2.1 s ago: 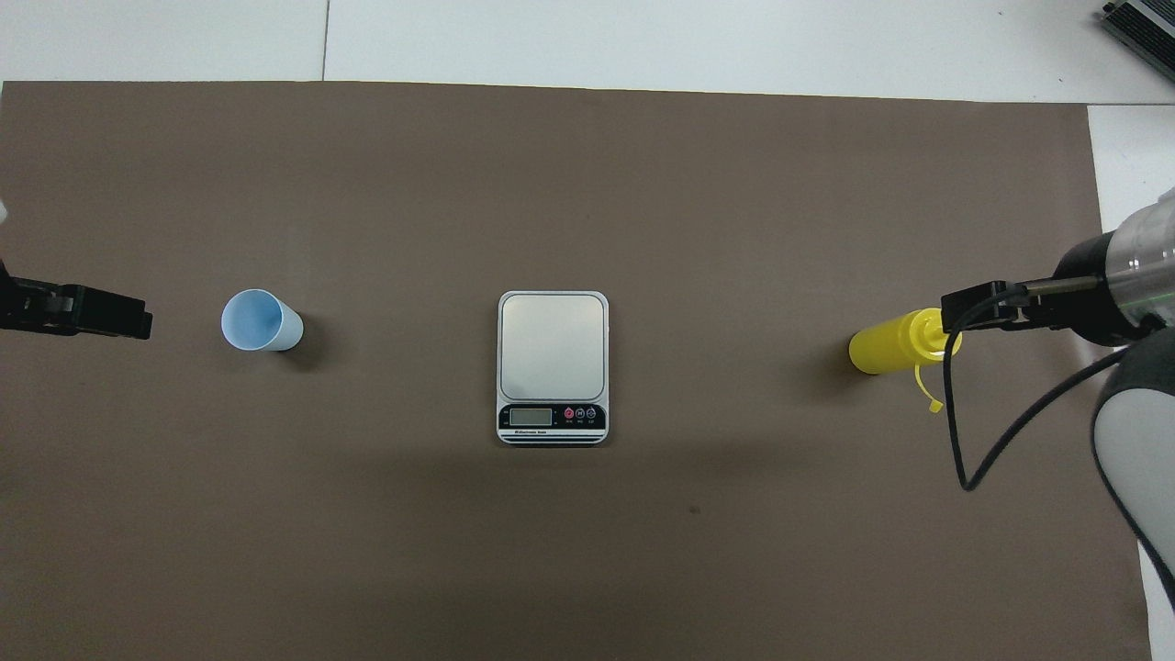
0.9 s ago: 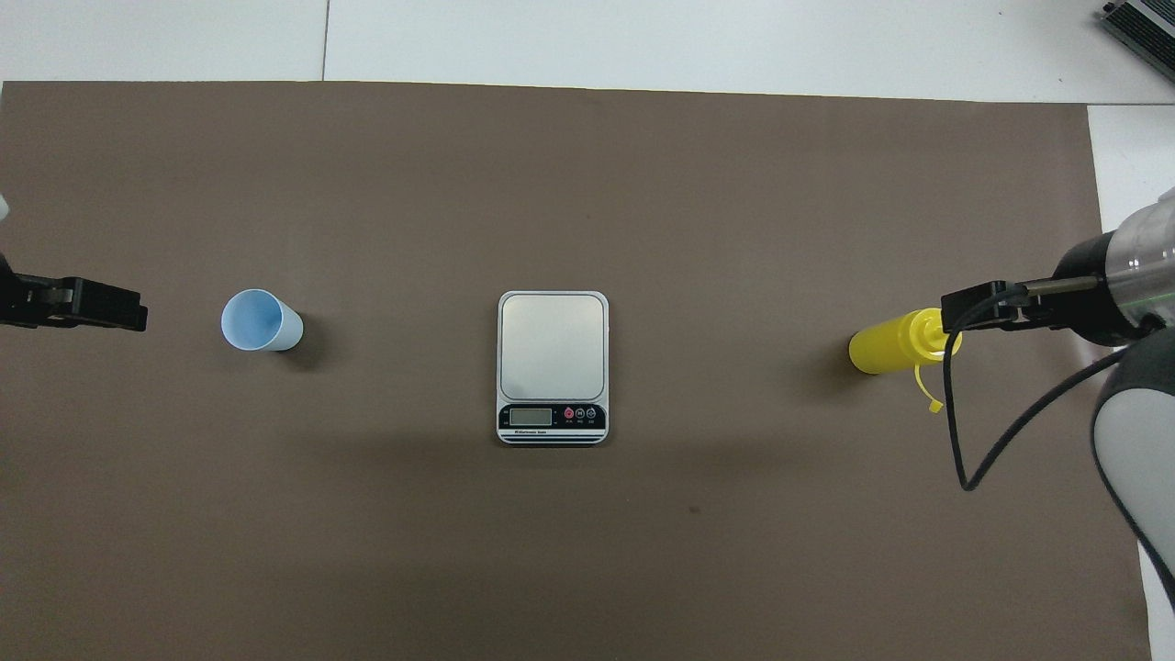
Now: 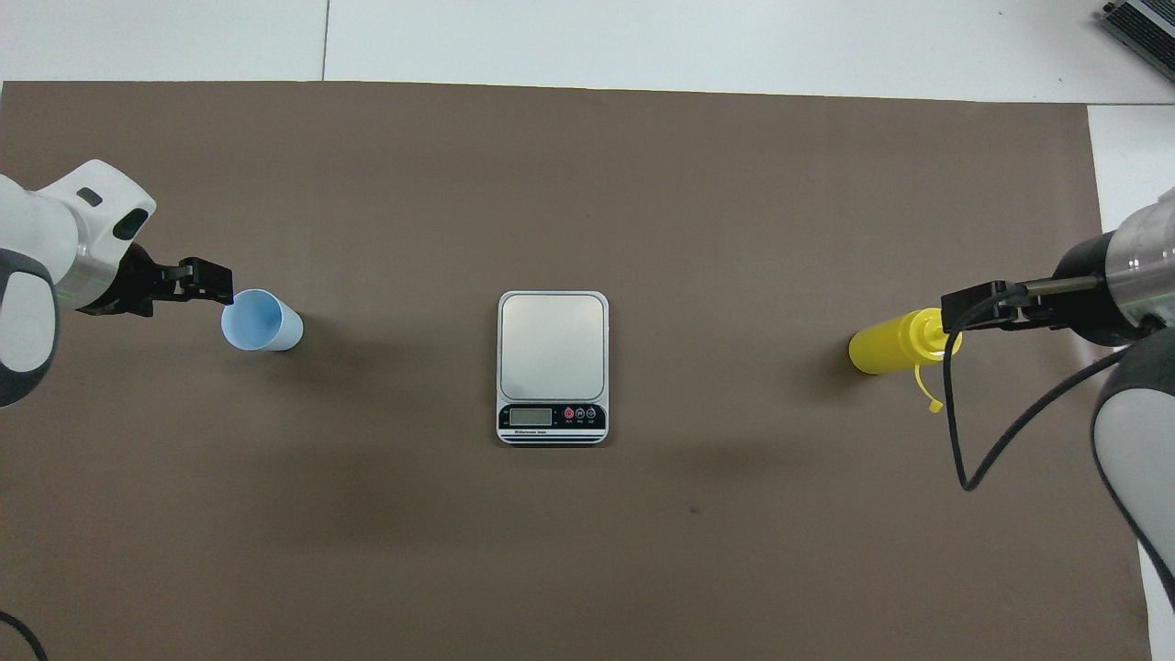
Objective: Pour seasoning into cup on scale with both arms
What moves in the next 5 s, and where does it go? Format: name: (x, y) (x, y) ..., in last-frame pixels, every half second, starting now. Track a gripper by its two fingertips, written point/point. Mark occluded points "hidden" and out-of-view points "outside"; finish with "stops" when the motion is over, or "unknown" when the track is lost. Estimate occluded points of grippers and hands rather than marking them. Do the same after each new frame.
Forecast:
light blue cup: (262, 321) (262, 321) (264, 323) (266, 327) (255, 318) (329, 323) (455, 332) (525, 330) (543, 323) stops
robot's left gripper: (223, 294)/(147, 305) (243, 310)/(173, 324) (262, 326)/(200, 342) (247, 335)/(232, 339) (218, 317)/(215, 317) (305, 326)/(302, 327) (435, 329)/(432, 329) (509, 336)/(506, 336) (518, 322)/(515, 322) stops

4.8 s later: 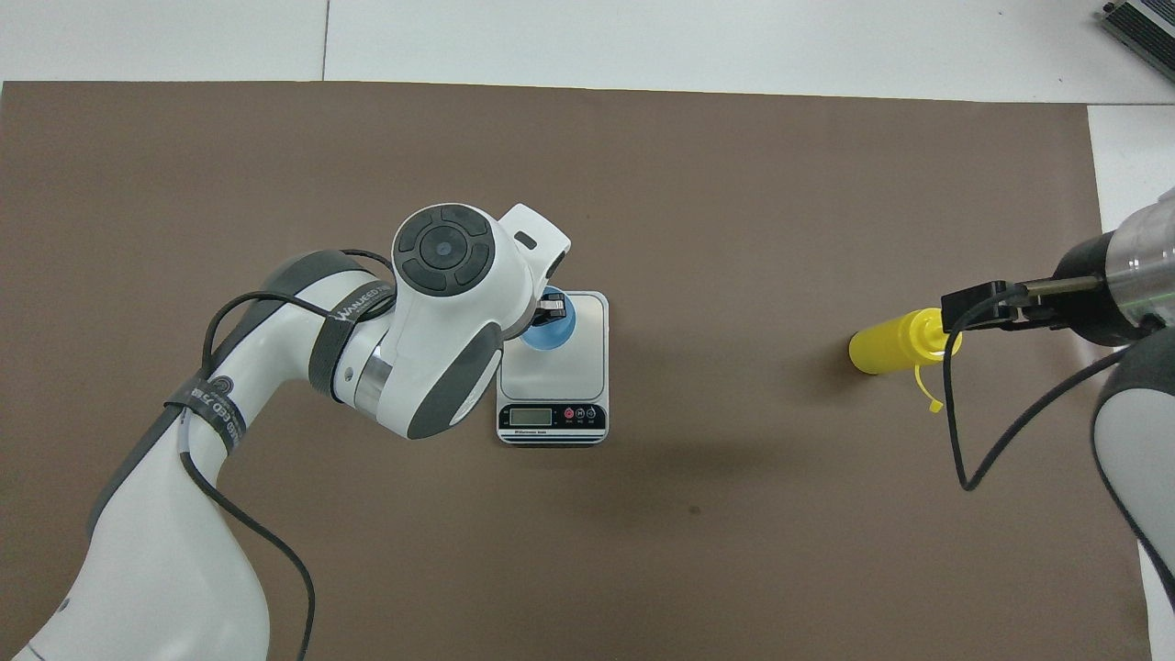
robot's left gripper: (519, 320)/(516, 320) (518, 323)/(516, 324) (537, 317)/(497, 323) (489, 284)/(413, 295) (357, 279)/(272, 279) (243, 292)/(152, 280) (191, 317)/(95, 305) (148, 327)/(46, 317) (153, 328)/(52, 318) (125, 338)/(20, 327) (114, 344)/(7, 332)
robot's right gripper: (1051, 316)/(950, 320) (1054, 316)/(953, 320) (1064, 316)/(963, 318) (1058, 309)/(964, 323) (1047, 309)/(976, 342) (1022, 311)/(971, 358) (1000, 321)/(964, 374) (952, 326)/(922, 380) (928, 318)/(898, 370) (898, 314)/(869, 364) (883, 312)/(864, 346)

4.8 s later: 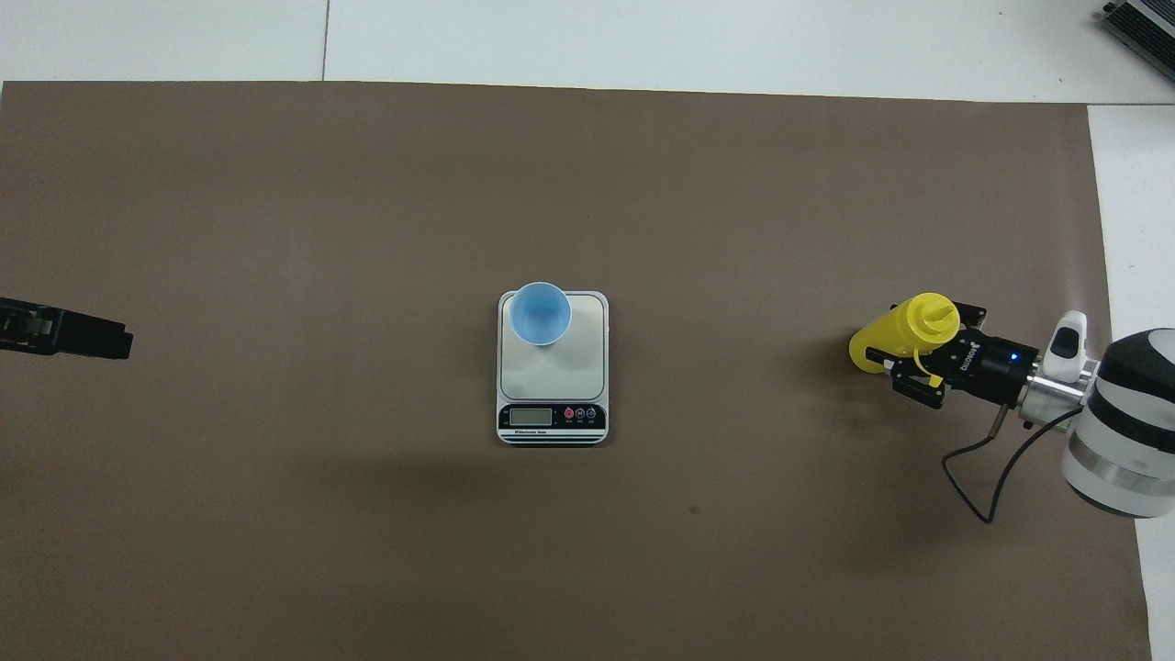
yellow squeeze bottle: (903, 332) (905, 318) (886, 295) (851, 276) (807, 260) (751, 252) (696, 254) (661, 253) stops
robot's right gripper: (891, 311)/(867, 351) (885, 300)/(868, 329) (866, 282)/(851, 315) (833, 264)/(820, 301) (802, 249)/(784, 288) (762, 249)/(740, 287) (725, 227)/(715, 269) (663, 228)/(666, 268) (652, 224)/(664, 262) (642, 229)/(661, 264) (657, 229)/(677, 265)

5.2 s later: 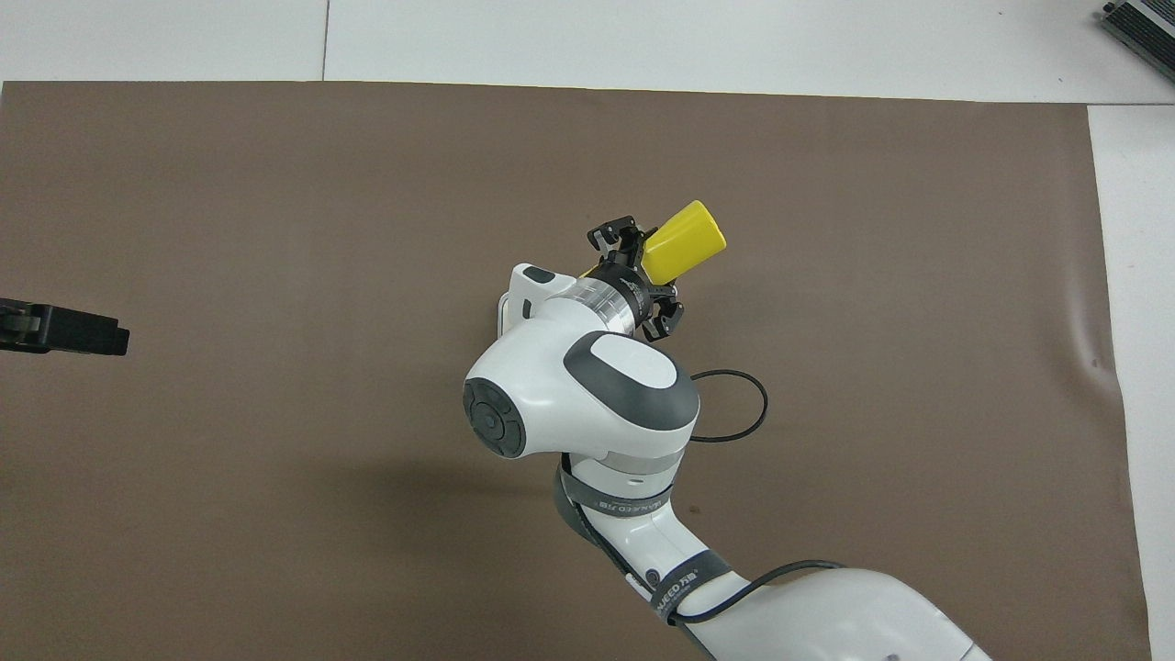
yellow squeeze bottle: (657, 257) (657, 255) (659, 243) (689, 241) (705, 245) (775, 242) (856, 244) (907, 275) (920, 299) (915, 307) (910, 310)
robot's left gripper: (112, 339)/(5, 332) (112, 339)/(5, 332) (112, 339)/(5, 332) (111, 339)/(5, 332) (115, 339)/(8, 332) (129, 324)/(21, 323) (130, 319)/(23, 315) (111, 336)/(4, 336) stops
robot's right gripper: (653, 231)/(673, 266) (652, 229)/(672, 265) (653, 218)/(672, 256) (681, 216)/(691, 259) (716, 218)/(714, 265) (787, 219)/(775, 266) (856, 229)/(838, 271) (893, 263)/(873, 296) (908, 283)/(885, 311) (899, 289)/(875, 316) (896, 290)/(871, 316)

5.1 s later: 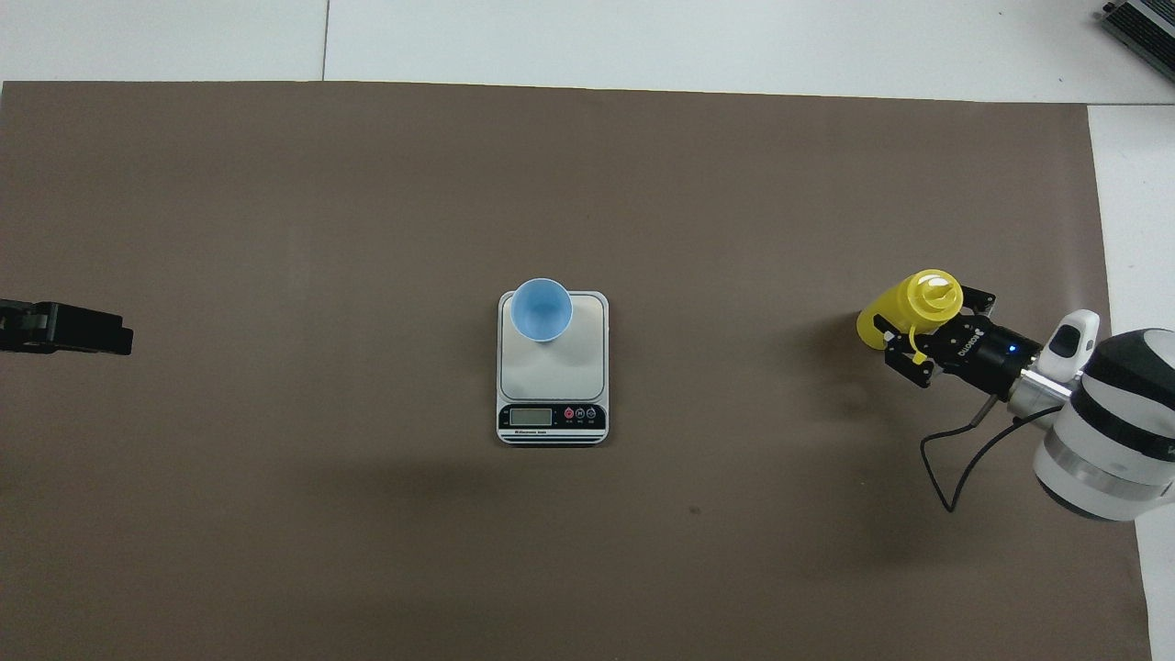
robot's right gripper: (895, 291)/(871, 317) (912, 285)/(870, 331) (904, 303)/(865, 349) (940, 314)/(909, 372) (1023, 248)/(990, 317) (1055, 225)/(1019, 300) (1027, 207)/(982, 281) (971, 214)/(918, 282) (940, 236)/(868, 287) (956, 256)/(865, 284) (1010, 286)/(907, 291)

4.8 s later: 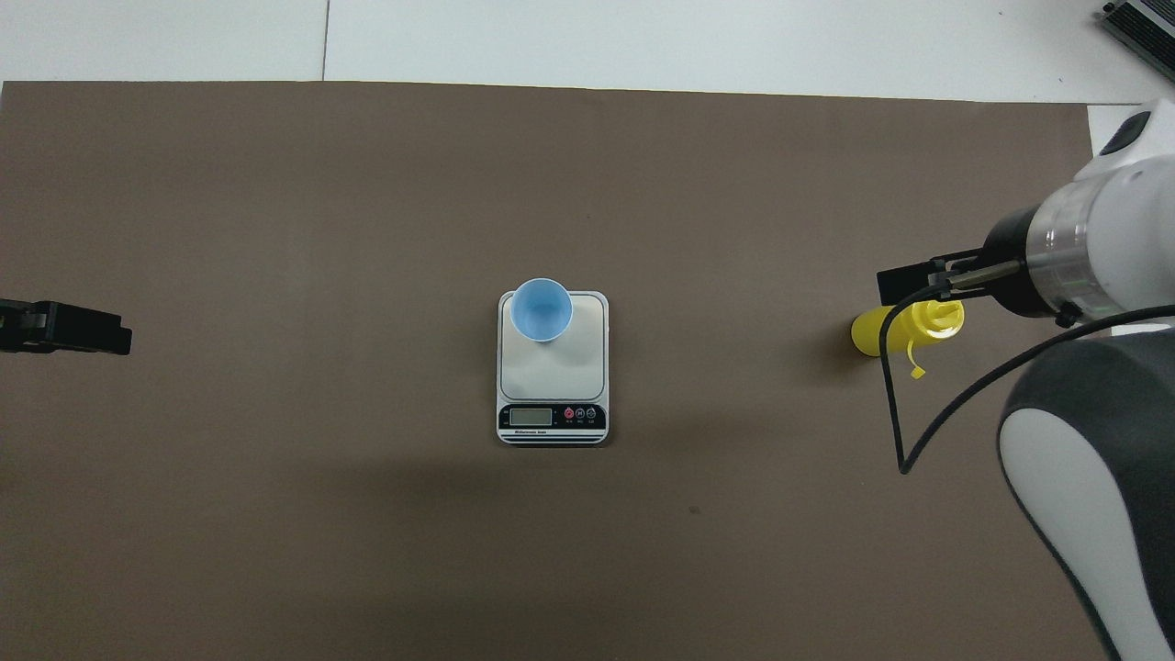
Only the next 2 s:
robot's right gripper: (989, 271)/(891, 287) (1034, 291)/(929, 289) (1034, 305)/(935, 299) stops

